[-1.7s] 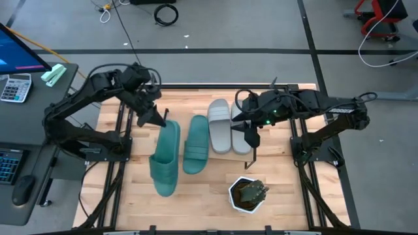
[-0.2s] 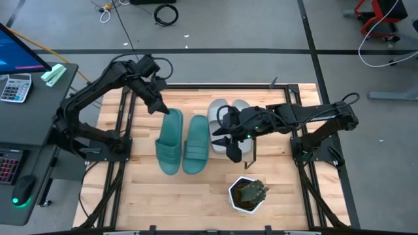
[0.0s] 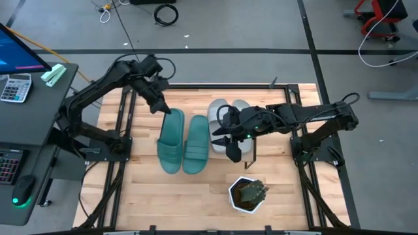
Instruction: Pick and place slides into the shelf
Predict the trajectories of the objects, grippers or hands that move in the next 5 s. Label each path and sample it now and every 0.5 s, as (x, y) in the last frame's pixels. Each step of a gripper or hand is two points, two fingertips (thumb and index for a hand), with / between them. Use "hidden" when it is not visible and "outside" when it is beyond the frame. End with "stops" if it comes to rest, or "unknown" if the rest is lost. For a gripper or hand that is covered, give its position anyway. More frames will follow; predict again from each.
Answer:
robot's right gripper: (212, 143)/(212, 135) (212, 143)/(213, 135) (212, 143)/(213, 135) (212, 143)/(213, 135) (211, 142)/(212, 135) (208, 141)/(209, 133) (205, 139)/(206, 131) (200, 138)/(200, 131) (194, 138)/(193, 131) stops

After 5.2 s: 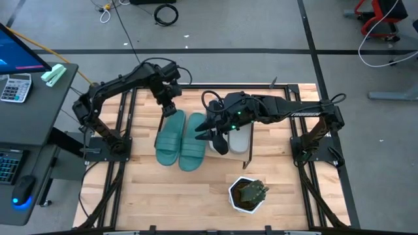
robot's left gripper: (172, 110)/(173, 113) (176, 93)/(178, 98) (178, 89)/(179, 93) (162, 103)/(162, 105) (150, 125)/(150, 126) (148, 137)/(148, 138) (150, 141)/(150, 142) stops
robot's right gripper: (195, 138)/(195, 131) (193, 138)/(193, 131) (194, 137)/(194, 130) (178, 142)/(177, 134) (174, 136)/(173, 129) (169, 140)/(169, 136) (169, 144)/(169, 143) (174, 143)/(174, 143) (175, 147)/(175, 147) (178, 147)/(178, 147) (179, 147)/(179, 147)

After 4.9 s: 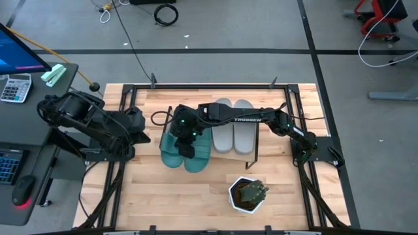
robot's left gripper: (150, 141)/(150, 142) (150, 141)/(150, 142) (150, 141)/(150, 142) (150, 141)/(150, 141) (149, 143)/(149, 143) (161, 147)/(161, 147) (172, 132)/(172, 133) (182, 130)/(182, 130) (182, 121)/(182, 122) (185, 112)/(185, 113) (172, 114)/(172, 114)
robot's right gripper: (178, 147)/(178, 147) (181, 149)/(181, 149) (181, 149)/(181, 148) (180, 148)/(181, 143) (182, 130)/(183, 124) (197, 114)/(198, 107) (219, 124)/(219, 117) (235, 125)/(235, 119) (249, 129)/(250, 124) (264, 124)/(266, 120) (265, 126)/(267, 122)

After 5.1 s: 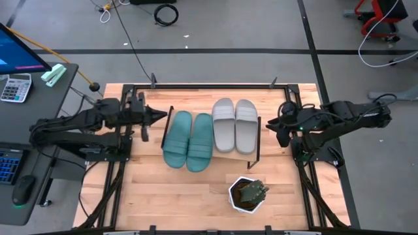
robot's left gripper: (169, 114)/(169, 114) (161, 119)/(161, 119) (156, 121)/(157, 121) (160, 126)/(160, 126) (162, 130)/(162, 130) stops

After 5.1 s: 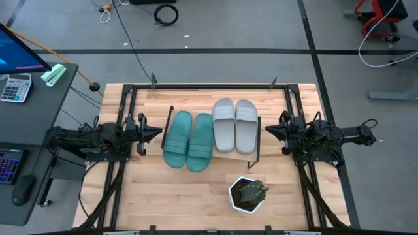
robot's right gripper: (265, 128)/(265, 128) (265, 129)/(265, 129) (261, 135)/(261, 135) stops

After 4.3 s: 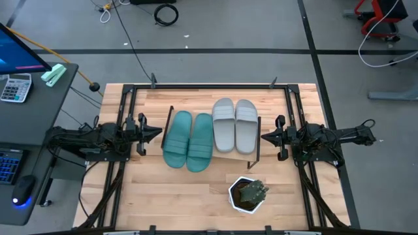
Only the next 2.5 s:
human hand: outside outside outside (2, 194)/(11, 188) (9, 191)/(19, 182) (9, 191)/(19, 183)

